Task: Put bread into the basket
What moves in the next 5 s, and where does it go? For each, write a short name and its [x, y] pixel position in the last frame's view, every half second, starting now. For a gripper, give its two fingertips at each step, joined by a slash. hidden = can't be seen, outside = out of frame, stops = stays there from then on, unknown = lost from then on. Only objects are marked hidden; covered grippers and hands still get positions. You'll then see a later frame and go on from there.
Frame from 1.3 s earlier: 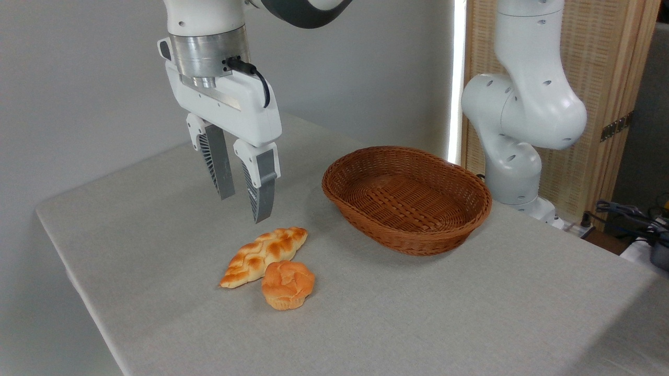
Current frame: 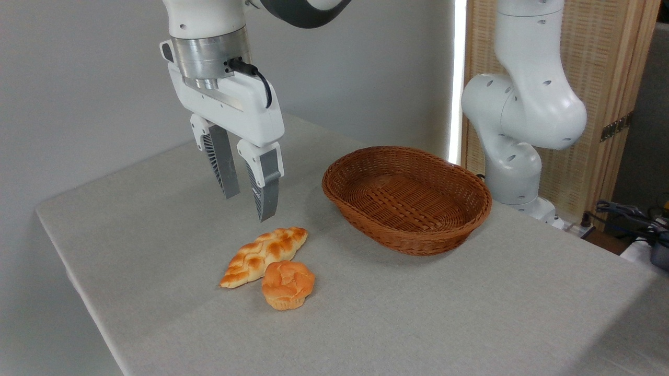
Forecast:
round orange bread bun: [287, 285] [287, 285] [287, 285] [287, 285] [287, 285] [287, 285] [288, 285] [282, 269] [292, 228] [347, 190] [386, 194]
robot gripper: [231, 195]/[267, 218] [230, 195]/[267, 218] [230, 193]/[265, 216] [238, 206]/[270, 230] [259, 245]/[288, 273] [269, 271]/[296, 299] [273, 279]/[295, 300] [268, 263]/[285, 280] [277, 220]/[293, 234] [333, 184]/[352, 197] [369, 183]/[391, 196]

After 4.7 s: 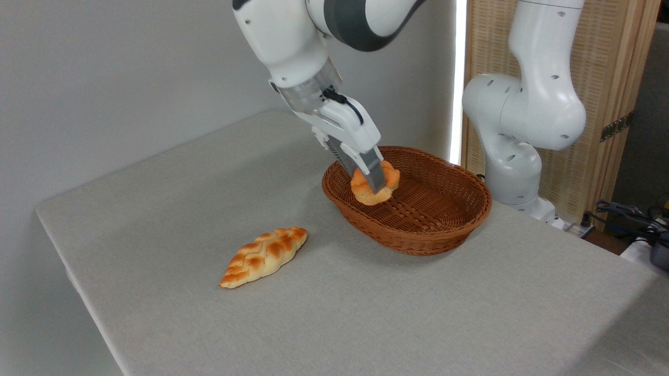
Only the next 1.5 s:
round orange bread bun: [374, 182] [393, 203] stops
robot gripper: [360, 178]/[379, 190] [375, 186]/[399, 201] [309, 179]/[336, 198] [244, 171]/[273, 196]

